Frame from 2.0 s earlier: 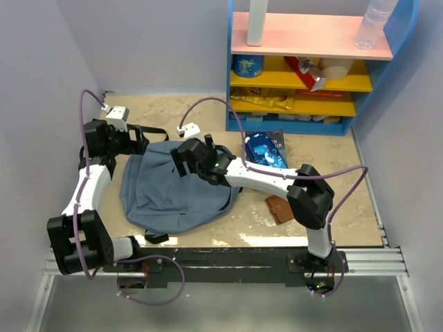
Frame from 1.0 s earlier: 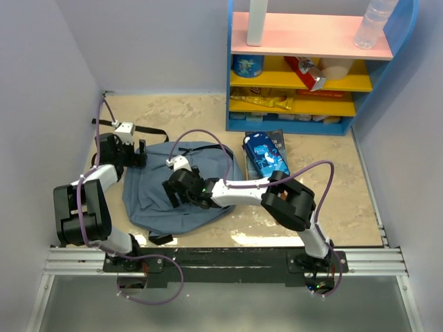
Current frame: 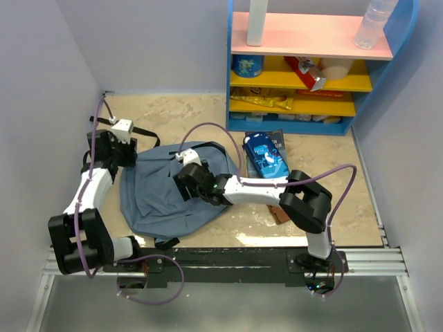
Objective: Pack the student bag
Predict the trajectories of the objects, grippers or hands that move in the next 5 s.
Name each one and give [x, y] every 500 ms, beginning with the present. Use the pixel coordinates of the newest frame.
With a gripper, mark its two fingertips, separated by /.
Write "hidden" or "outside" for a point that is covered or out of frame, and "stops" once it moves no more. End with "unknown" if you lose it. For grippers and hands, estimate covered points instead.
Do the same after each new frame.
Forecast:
robot's left gripper: [123, 154]/[135, 156] [134, 154]/[147, 157] [135, 161]/[145, 165] [134, 163]/[142, 166] [139, 169]/[142, 170] [138, 169]/[142, 170] [138, 168]/[141, 170] [139, 168]/[142, 170] [139, 169]/[142, 170] [139, 167]/[142, 169] [140, 165]/[143, 166]
robot's right gripper: [185, 190]/[202, 180] [170, 191]/[185, 182] [176, 192]/[190, 183] [187, 183]/[200, 177] [160, 187]/[171, 180] [161, 188]/[172, 184] [161, 183]/[172, 180] [161, 182]/[171, 179] [157, 179]/[167, 176] [181, 169]/[187, 155] [172, 183]/[171, 170]

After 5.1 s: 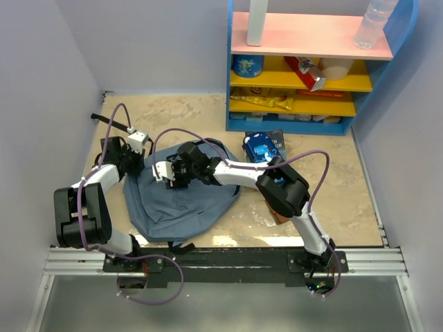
blue-grey backpack: [179, 191] [179, 191] [179, 191] [179, 191] [180, 192] [182, 195] [182, 202] stops
robot's left gripper: [140, 165]/[143, 166] [140, 165]/[143, 166] [140, 165]/[144, 166] [140, 164]/[144, 166] [140, 165]/[144, 166] [141, 165]/[144, 166] [138, 154]/[150, 159] [162, 150]/[173, 161] [167, 151]/[176, 162] [173, 158]/[173, 158] [166, 148]/[174, 158]
robot's right gripper: [171, 184]/[169, 171] [165, 180]/[163, 168] [168, 177]/[166, 167] [167, 176]/[166, 169] [167, 174]/[167, 172] [170, 177]/[170, 177] [170, 180]/[170, 180] stops

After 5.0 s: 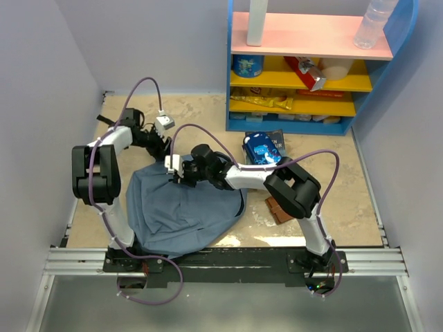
blue-grey backpack: [183, 204] [184, 206] [184, 204] [182, 192] [179, 183] [178, 183] [178, 183] [183, 181] [187, 180] stops
robot's left gripper: [166, 148]/[174, 158] [161, 157]/[167, 168] [166, 167]/[166, 167] [161, 150]/[161, 150] [154, 146]/[155, 146] [148, 139]/[154, 142] [146, 146]/[153, 150] [150, 157]/[155, 161] [167, 167]/[171, 171] [162, 173]/[166, 178] [162, 170]/[167, 174]
robot's right gripper: [173, 182]/[173, 182] [174, 183]/[174, 183] [173, 183]/[173, 183] [175, 185]/[175, 185] [177, 199]/[177, 199] [175, 211]/[178, 197] [162, 169]/[168, 158] [176, 179]/[180, 174] [186, 175]/[188, 173] [193, 168]/[196, 166] [195, 169]/[197, 168]

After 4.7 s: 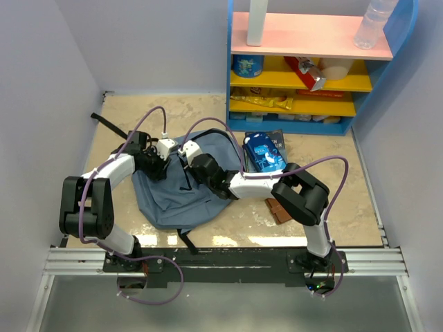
robot's left gripper: [162, 173]/[165, 177] [171, 162]/[178, 168] [173, 161]/[186, 170] [178, 166]/[183, 170] [182, 169]/[182, 169] [178, 162]/[178, 162] stops
robot's right gripper: [194, 169]/[196, 167] [198, 171]/[199, 171] [198, 171]/[198, 171] [198, 172]/[198, 172] [198, 173]/[198, 173] [197, 172]/[203, 168] [228, 173]/[252, 170] [274, 194]/[296, 206] [282, 188]/[302, 202] [284, 191]/[303, 205] [268, 194]/[287, 207]

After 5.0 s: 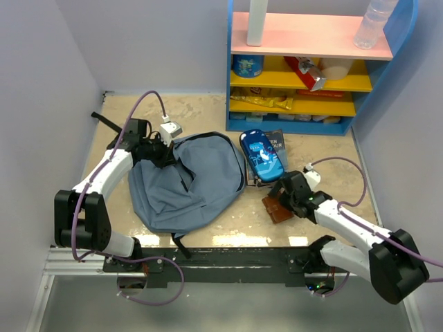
blue-grey backpack: [186, 183] [186, 183] [185, 183] [184, 183] [183, 184] [183, 184] [182, 191] [181, 195] [178, 194] stops
brown leather wallet: [278, 208] [259, 208] [251, 203] [245, 201] [243, 201] [230, 219] [206, 191] [189, 176] [179, 180] [174, 182] [175, 185]
robot's left gripper: [176, 162]/[176, 162] [176, 162]/[176, 162] [175, 161]/[175, 161] [175, 162]/[175, 162] [174, 163]/[174, 163] [174, 163]/[174, 163] [175, 168]/[175, 168] [175, 174]/[175, 174] stops
robot's right gripper: [271, 193]/[290, 206] [249, 204]/[267, 216] [230, 200]/[247, 210] [235, 199]/[250, 206] [245, 199]/[245, 199] [235, 217]/[236, 217] [206, 182]/[206, 181] [190, 176]/[190, 176] [181, 178]/[182, 178] [170, 183]/[171, 183] [178, 186]/[178, 186]

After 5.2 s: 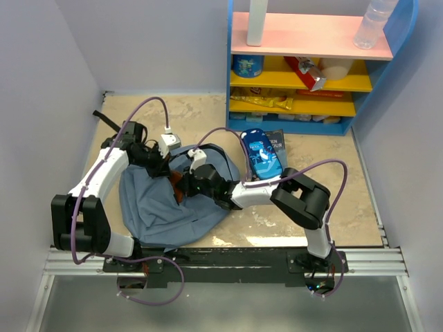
brown leather wallet: [176, 186] [181, 187] hidden hidden hidden [168, 183] [168, 181] [168, 179] [167, 178] hidden hidden
robot's left gripper: [173, 174]/[173, 174] [178, 174]/[178, 174] [178, 175]/[178, 175] [178, 176]/[178, 176] [179, 175]/[179, 175] [176, 163]/[176, 163] [187, 162]/[187, 162] [185, 167]/[185, 167] [185, 168]/[185, 168] [187, 174]/[187, 174] [187, 173]/[187, 173]
robot's right gripper: [177, 187]/[177, 186] [180, 187]/[180, 187] [175, 200]/[175, 200] [166, 195]/[176, 189] [191, 178]/[199, 174] [200, 204]/[204, 202] [187, 203]/[192, 199] [181, 181]/[181, 181] [180, 184]/[180, 184] [176, 181]/[176, 181] [195, 185]/[195, 185]

